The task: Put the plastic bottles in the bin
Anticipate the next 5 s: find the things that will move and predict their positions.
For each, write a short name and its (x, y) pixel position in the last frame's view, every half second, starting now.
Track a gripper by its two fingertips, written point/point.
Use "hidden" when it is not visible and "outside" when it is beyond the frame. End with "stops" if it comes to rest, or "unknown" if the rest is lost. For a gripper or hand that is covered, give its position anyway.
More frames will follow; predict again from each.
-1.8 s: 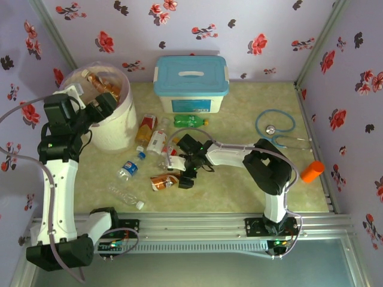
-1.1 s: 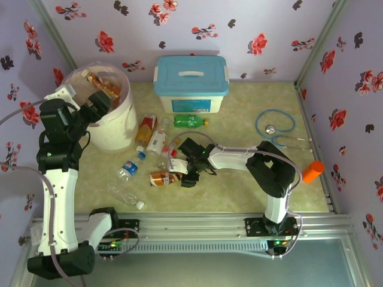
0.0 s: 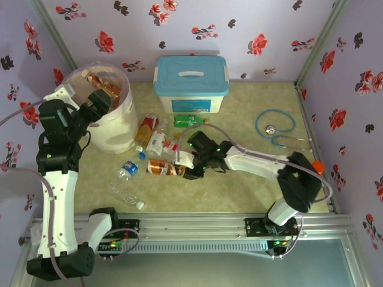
brown coffee bottle: (166, 169) (175, 148) (184, 127) (189, 115) (155, 94) (121, 73) (81, 93) (80, 101) stops
robot's left gripper: (87, 104)/(104, 92) (142, 101)/(160, 94) (177, 106)/(193, 100) (183, 104)/(193, 100) (175, 95)/(184, 91) (118, 58)/(129, 54) (67, 78)/(80, 74) (70, 97)/(82, 94) (74, 102)/(90, 97) (66, 95)/(90, 88) (87, 65)/(117, 67)
robot's right gripper: (184, 174)/(185, 169) (199, 143)/(203, 139) (198, 130)/(202, 127) (194, 132)/(199, 129) (188, 138)/(204, 124) (196, 140)/(214, 127) (199, 144)/(216, 131) (201, 148)/(219, 135) (203, 149)/(220, 136) (202, 149)/(220, 136) (214, 134)/(234, 129)

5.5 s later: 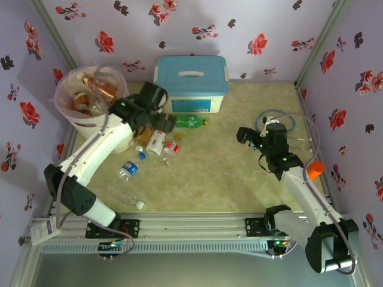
clear bottle with red label: (171, 150) (171, 150) (173, 150) (176, 149) (176, 118) (94, 69) (94, 77) hidden hidden hidden hidden
amber bottle with cream cap: (99, 88) (99, 88) (99, 88) (99, 88) (99, 88) (99, 88) (100, 88) (99, 92) (98, 96) (95, 98) (93, 101)
robot's left gripper: (146, 114)/(169, 122) (163, 141)/(181, 146) (166, 149)/(183, 154) (171, 149)/(183, 152) (169, 117)/(182, 121) (91, 77)/(103, 73) (94, 84)/(102, 75) (96, 92)/(102, 83) (100, 92)/(106, 83) (89, 89)/(106, 75) (106, 64)/(132, 62)

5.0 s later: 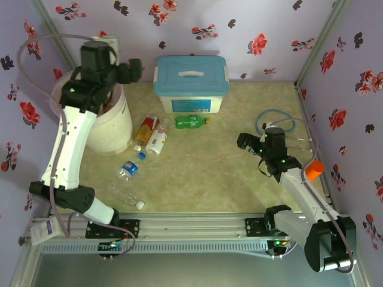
green bottle with yellow cap: (191, 122) (191, 122) (191, 122) (191, 122) (192, 123) (192, 121) (166, 92) (108, 86) (98, 90) (103, 94) (107, 95)
robot's left gripper: (107, 64)/(133, 63) (175, 97)/(189, 113) (184, 109)/(195, 124) (186, 115)/(196, 128) (188, 119)/(195, 129) (188, 118)/(194, 126) (164, 88)/(174, 95) (85, 84)/(100, 84) (89, 100)/(101, 100) (99, 103)/(109, 102) (101, 99)/(116, 97)
robot's right gripper: (243, 137)/(261, 143) (245, 137)/(264, 143) stops

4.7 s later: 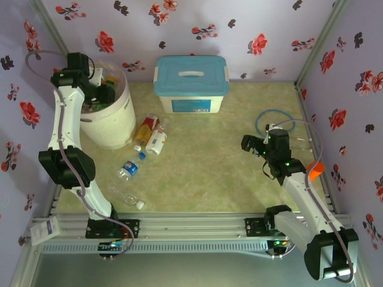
clear bottle with blue label: (130, 168) (130, 168) (130, 168) (130, 168) (130, 168) (131, 168) (133, 168) (135, 168) (136, 168) (135, 166) (138, 146)
robot's left gripper: (102, 100)/(112, 99) (98, 98)/(116, 96) (79, 88)/(103, 86) (107, 121)/(130, 124) (119, 156)/(141, 157) (117, 168)/(139, 165) (122, 170)/(143, 168) (125, 170)/(141, 169) (126, 170)/(141, 169) (128, 169)/(139, 168) (131, 147)/(143, 146)

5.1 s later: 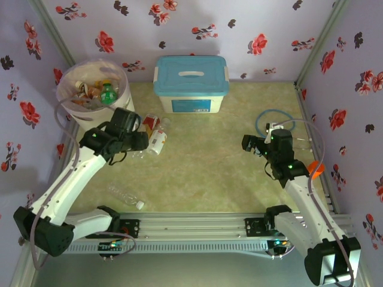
clear bottle with blue label: (139, 141) (123, 121) (108, 100) (92, 80) (92, 80) (92, 80) (92, 81) (93, 83) (94, 87) stops
robot's left gripper: (133, 141)/(144, 140) (116, 96)/(127, 94) (83, 76)/(93, 74) (88, 82)/(97, 81) (84, 82)/(105, 80) (72, 70)/(93, 68) (86, 86)/(102, 83) (85, 86)/(96, 85) (84, 91)/(96, 89) (81, 83)/(101, 80) (88, 85)/(99, 83)

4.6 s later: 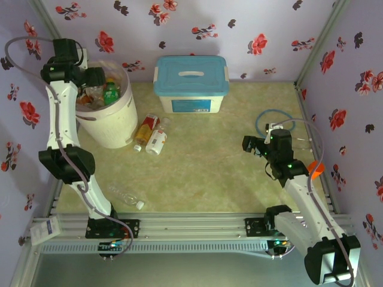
clear unlabelled bottle with white cap: (126, 197) (126, 197) (126, 197) (126, 197) (126, 197) (126, 197) (127, 195) (122, 179) (103, 145) (85, 111) (90, 86)
robot's left gripper: (81, 81)/(99, 78) (88, 84)/(99, 82) (78, 85)/(106, 80) (100, 153)/(123, 142) (113, 186)/(130, 172) (117, 197)/(132, 183) (121, 200)/(134, 187) (126, 196)/(135, 186) (125, 175)/(132, 167) (83, 109)/(92, 102) (80, 72)/(86, 64)

